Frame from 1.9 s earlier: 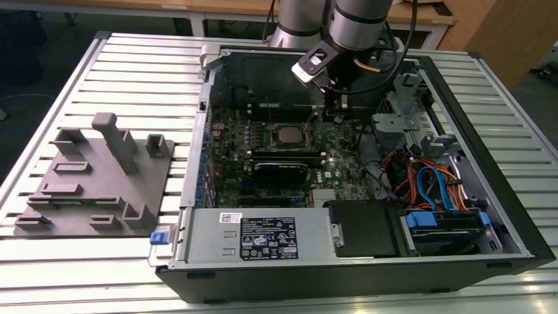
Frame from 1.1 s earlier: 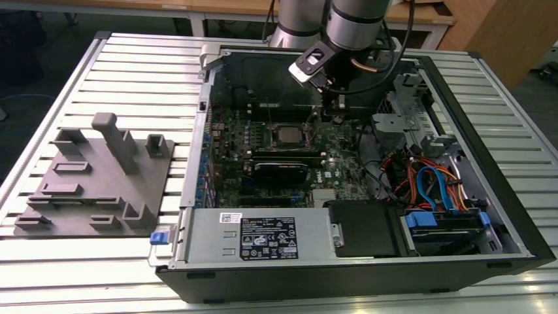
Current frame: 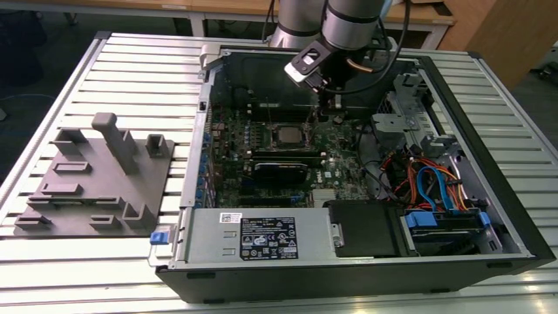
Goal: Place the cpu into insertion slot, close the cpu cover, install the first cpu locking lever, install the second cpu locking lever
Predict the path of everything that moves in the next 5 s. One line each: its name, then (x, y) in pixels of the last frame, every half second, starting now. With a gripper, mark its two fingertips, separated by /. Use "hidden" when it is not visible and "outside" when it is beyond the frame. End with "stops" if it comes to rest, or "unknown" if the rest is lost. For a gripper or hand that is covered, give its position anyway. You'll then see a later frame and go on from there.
metal CPU socket cover: (309, 121) (308, 121) (308, 121) (308, 121) (307, 121) (305, 123) (301, 126) (297, 129) (293, 132) stops

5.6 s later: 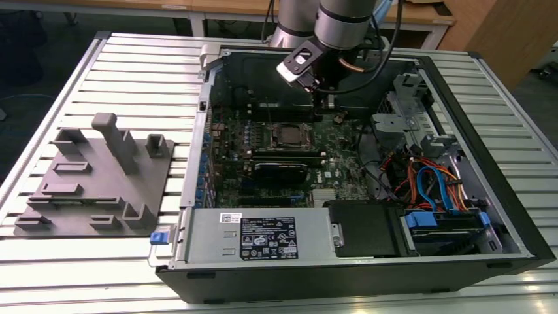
gripper: (314, 125)/(314, 125) (312, 125)/(312, 125) (308, 126)/(308, 126) (305, 127)/(305, 127) (305, 128)/(305, 128) (305, 128)/(305, 128) (304, 128)/(304, 128) (302, 129)/(302, 129) (296, 130)/(296, 130) (288, 131)/(288, 131) (284, 132)/(284, 132)

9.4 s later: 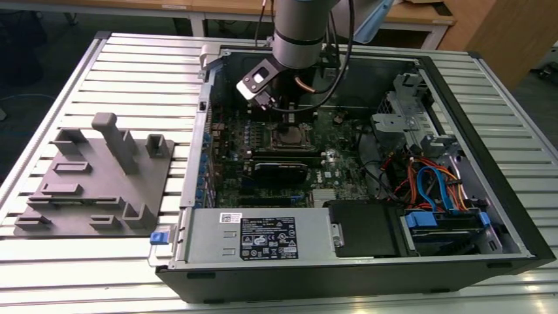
gripper: (282, 136)/(282, 136) (288, 136)/(288, 136) (289, 136)/(289, 136) (289, 136)/(289, 136) (289, 136)/(289, 136) (289, 135)/(289, 135) (290, 130)/(290, 130) (291, 125)/(291, 125) stops

